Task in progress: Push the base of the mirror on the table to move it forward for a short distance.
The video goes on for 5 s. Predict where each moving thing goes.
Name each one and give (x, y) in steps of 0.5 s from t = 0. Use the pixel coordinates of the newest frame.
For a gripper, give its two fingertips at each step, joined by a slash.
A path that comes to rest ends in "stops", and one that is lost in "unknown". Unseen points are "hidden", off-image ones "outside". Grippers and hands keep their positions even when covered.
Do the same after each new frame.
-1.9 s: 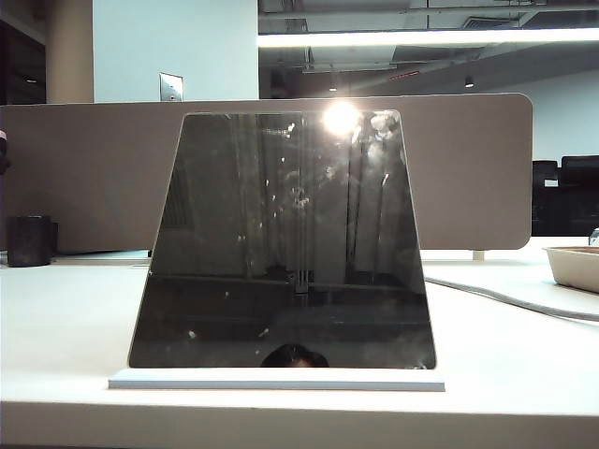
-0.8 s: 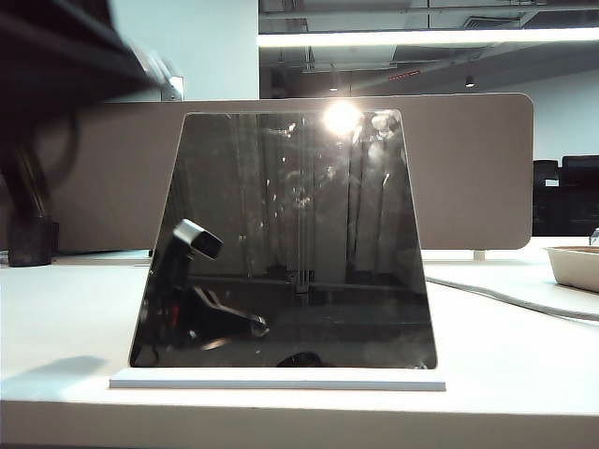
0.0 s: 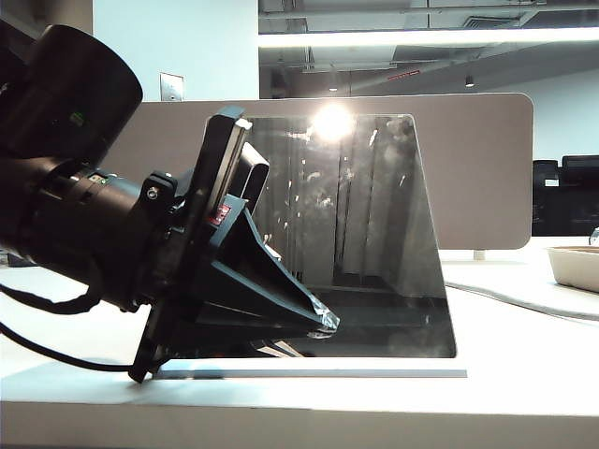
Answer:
rectangular mirror with white base: (312, 251) (312, 251) (312, 251) (312, 251) (312, 251) (312, 251) (312, 251) (313, 249) (298, 241) (284, 236) (290, 232)
robot's left gripper: (328, 333)/(328, 333) (321, 280)/(321, 280) (376, 196)/(376, 196) (323, 232)/(323, 232) (315, 322)/(315, 322) (403, 364)/(403, 364) (370, 377)/(370, 377) (376, 382)/(376, 382) (331, 358)/(331, 358) (287, 340)/(287, 340) (304, 321)/(304, 321)

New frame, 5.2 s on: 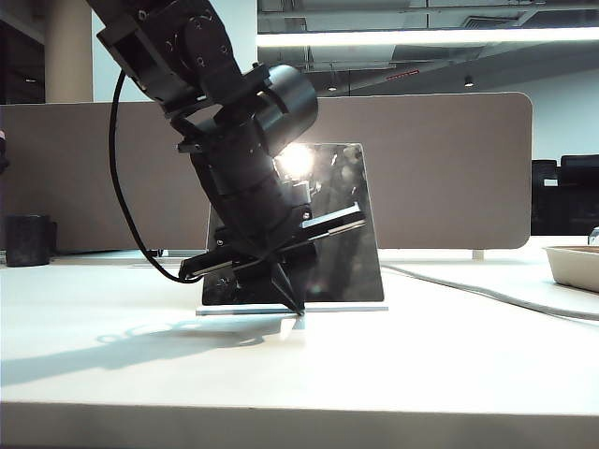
rectangular mirror with white base: (292, 231) (280, 228) stops
robot's left gripper: (300, 316)/(300, 316) (269, 312)/(269, 312) (274, 308)/(274, 308) (280, 304)/(280, 304) (265, 304)/(265, 304) (245, 245)/(245, 245) (158, 162)/(158, 162) outside outside outside outside

